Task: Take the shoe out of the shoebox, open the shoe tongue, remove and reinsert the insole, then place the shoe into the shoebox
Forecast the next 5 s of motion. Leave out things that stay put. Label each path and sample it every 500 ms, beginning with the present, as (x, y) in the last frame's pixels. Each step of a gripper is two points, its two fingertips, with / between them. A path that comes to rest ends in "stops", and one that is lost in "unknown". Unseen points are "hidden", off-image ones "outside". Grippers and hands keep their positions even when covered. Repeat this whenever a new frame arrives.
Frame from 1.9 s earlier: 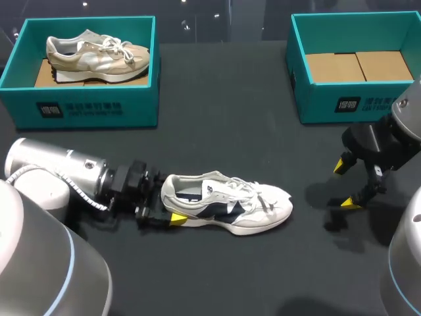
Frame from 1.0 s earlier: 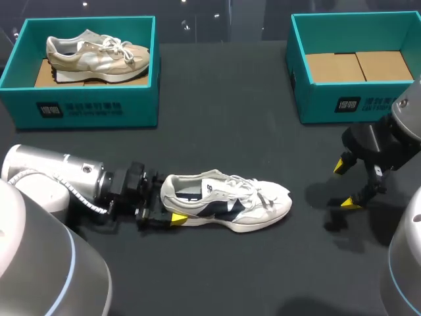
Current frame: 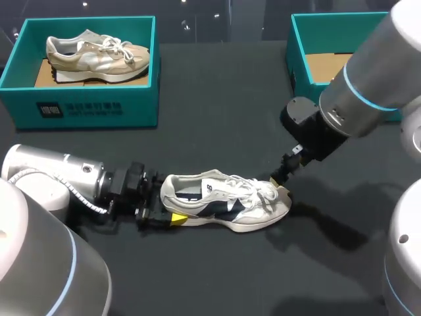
robot's right gripper: (274, 185)/(298, 166) (255, 180)/(287, 168) (220, 175)/(257, 169) (199, 175)/(237, 169) (200, 183)/(236, 175) (205, 187)/(239, 177) (199, 187)/(232, 177) (199, 193)/(231, 181) (207, 197)/(238, 184) (220, 191)/(235, 184) (221, 189)/(233, 185)

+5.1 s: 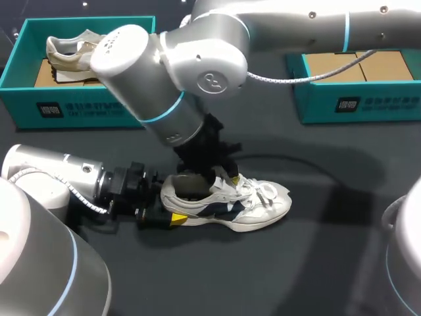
robot's right gripper: (224, 188)/(235, 184) (243, 182)/(245, 182) (247, 181)/(248, 180) (258, 184)/(259, 184) (262, 188)/(277, 188) (269, 190)/(293, 191) (273, 177)/(297, 174) (242, 156)/(257, 148) (237, 161)/(237, 161) (218, 166)/(218, 166) (208, 170)/(208, 170)

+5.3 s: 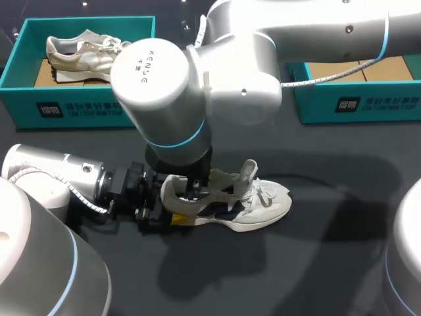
robot's right gripper: (205, 185)/(205, 185) (206, 185)/(206, 185) (208, 195)/(208, 194) (213, 192)/(213, 192) (217, 195)/(217, 194) (219, 201)/(220, 189) (217, 209)/(217, 199) (216, 203)/(217, 202) (220, 197)/(220, 196) (225, 193)/(225, 192) (231, 193)/(231, 192)

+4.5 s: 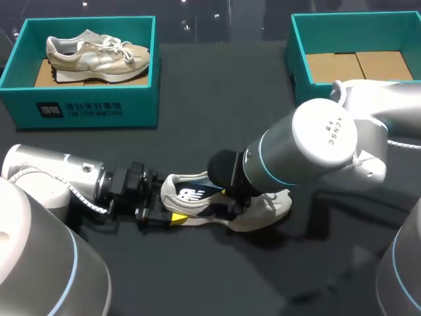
robot's right gripper: (225, 193)/(225, 192) (231, 193)/(231, 192) (231, 190)/(231, 189) (227, 194)/(228, 184) (220, 194)/(222, 186) (216, 198)/(218, 188) (210, 203)/(213, 189) (209, 207)/(211, 200) (211, 201)/(211, 201) (221, 193)/(221, 193) (220, 187)/(220, 187)

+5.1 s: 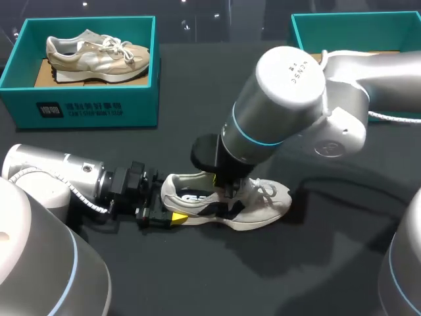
black insole with blue edge: (222, 203) (222, 203) (222, 203) (222, 203) (222, 202) (223, 200) (225, 197) (211, 191) (205, 189) (203, 189) (202, 189)
robot's right gripper: (217, 187)/(217, 187) (213, 196)/(213, 191) (214, 205)/(216, 193) (214, 212)/(215, 203) (215, 210)/(216, 206) (220, 199)/(220, 198) (225, 192)/(225, 191) (208, 181)/(208, 180) (196, 185)/(196, 181) (196, 188)/(195, 175) (195, 190)/(193, 178)

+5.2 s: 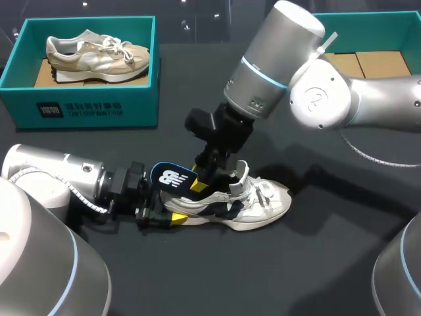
black insole with blue edge: (202, 189) (202, 189) (202, 189) (200, 188) (191, 181) (193, 166) (194, 150) (195, 135) (208, 135) (221, 135) (234, 134)
robot's right gripper: (194, 192)/(193, 181) (191, 193)/(191, 185) (188, 191)/(187, 184) (182, 189)/(182, 188) (174, 182)/(173, 180) (161, 167)/(161, 165) (166, 155)/(165, 153) (173, 127)/(172, 126) (187, 123)/(186, 122) (213, 133)/(212, 132) (229, 138)/(228, 137)

